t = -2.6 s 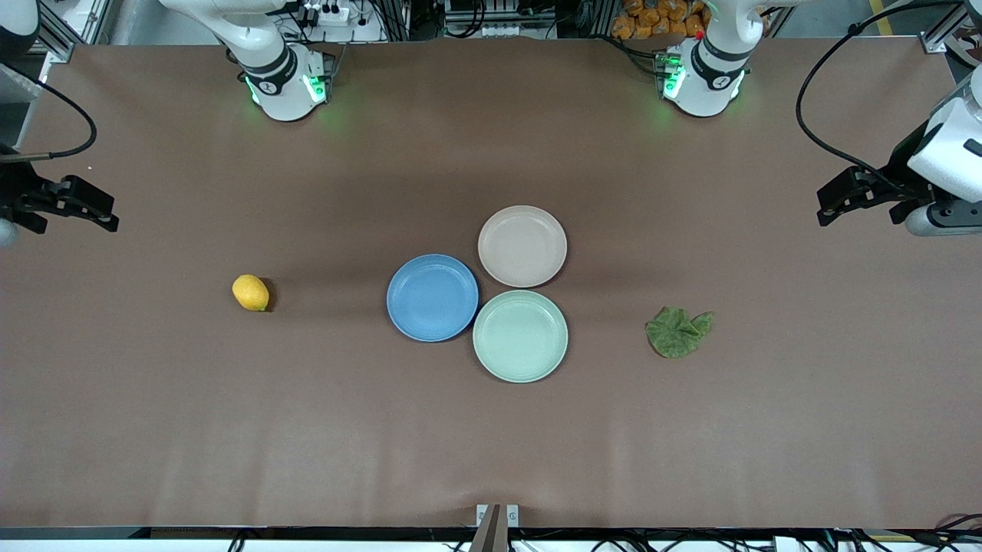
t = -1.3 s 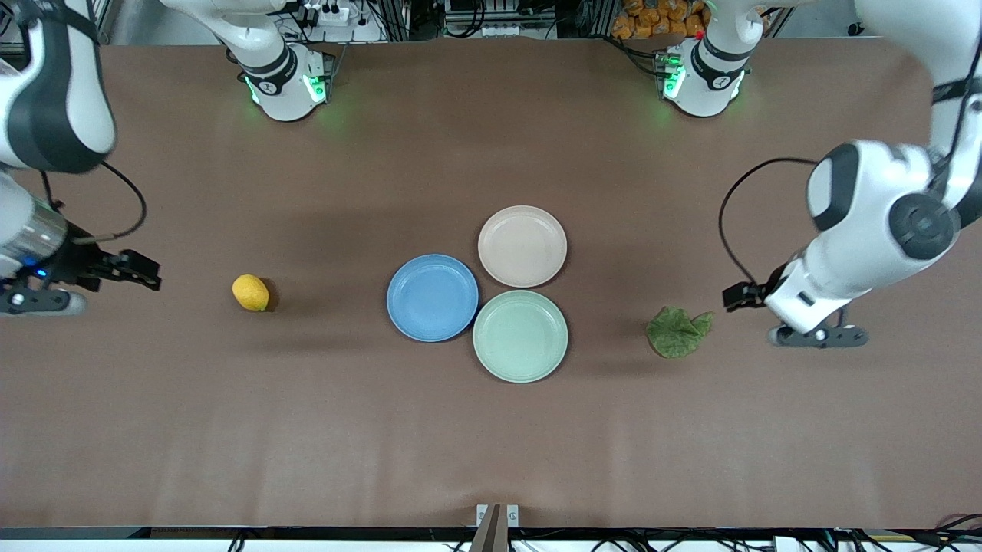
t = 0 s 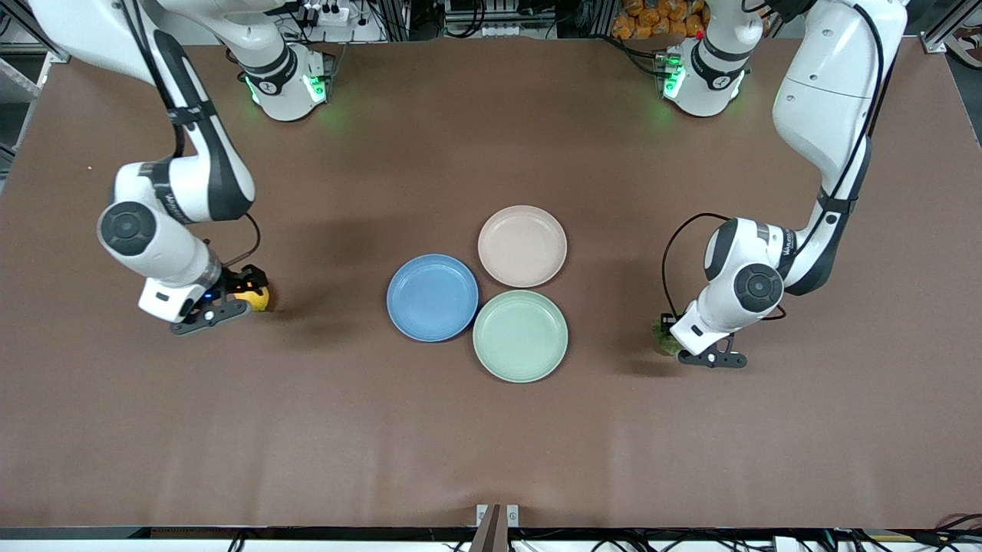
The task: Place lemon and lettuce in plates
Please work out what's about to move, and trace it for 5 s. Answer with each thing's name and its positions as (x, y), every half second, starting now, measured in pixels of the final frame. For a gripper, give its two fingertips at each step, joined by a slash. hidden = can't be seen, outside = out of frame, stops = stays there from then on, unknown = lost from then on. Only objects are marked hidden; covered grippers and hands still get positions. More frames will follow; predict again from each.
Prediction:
yellow lemon: (252, 293) (253, 294) (254, 296) (255, 296) (255, 296) (241, 293) (274, 296) (344, 294) (419, 290) (429, 296) (427, 299)
green lettuce leaf: (681, 333) (663, 325) (645, 316) (578, 279) (529, 256) (518, 252) stops
robot's left gripper: (668, 332)/(695, 334) (680, 334)/(682, 334) (654, 318)/(656, 318) (562, 269)/(564, 268) (516, 249)/(526, 245) (513, 282)/(550, 266) (606, 288)/(657, 274) (715, 266)/(776, 252) (783, 236)/(848, 226) (826, 221)/(893, 214) (830, 215)/(897, 208)
robot's right gripper: (213, 307)/(257, 292) (233, 305)/(273, 288) (233, 306)/(272, 288) (240, 305)/(277, 288) (247, 303)/(272, 292) (227, 303)/(253, 291) (259, 309)/(287, 299) (340, 298)/(368, 295) (407, 287)/(434, 288) (418, 295)/(445, 295) (414, 304)/(442, 304)

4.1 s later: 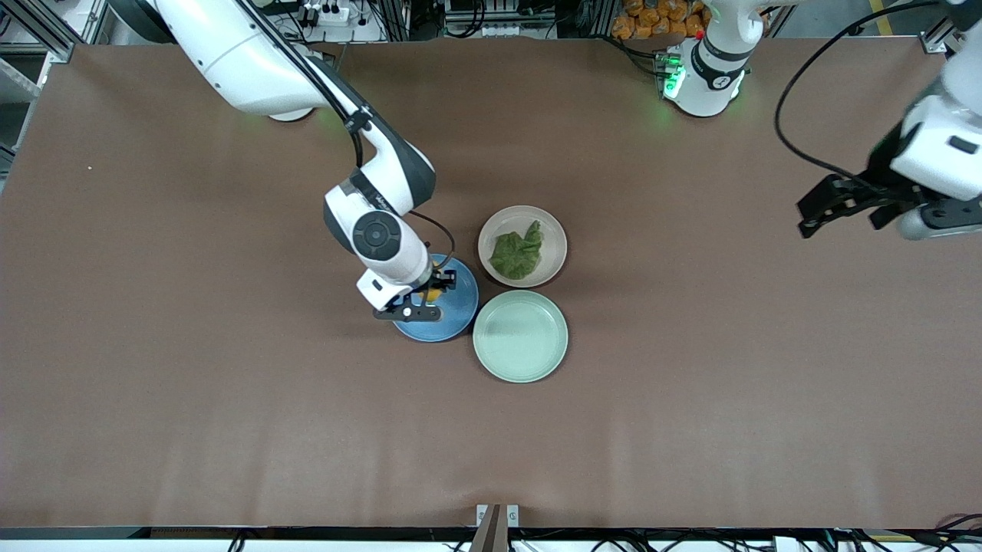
robot's left gripper: (807, 233)/(872, 224) (823, 219)/(890, 212) (838, 214)/(906, 207) (843, 213)/(911, 207) (841, 215)/(908, 208) (837, 215)/(904, 209) stops
robot's right gripper: (416, 287)/(443, 288) (415, 297)/(442, 298) (409, 306)/(443, 307) (351, 321)/(397, 320) (221, 318)/(278, 317) (111, 252)/(176, 256) (61, 230)/(129, 239) (57, 231)/(124, 240) stops

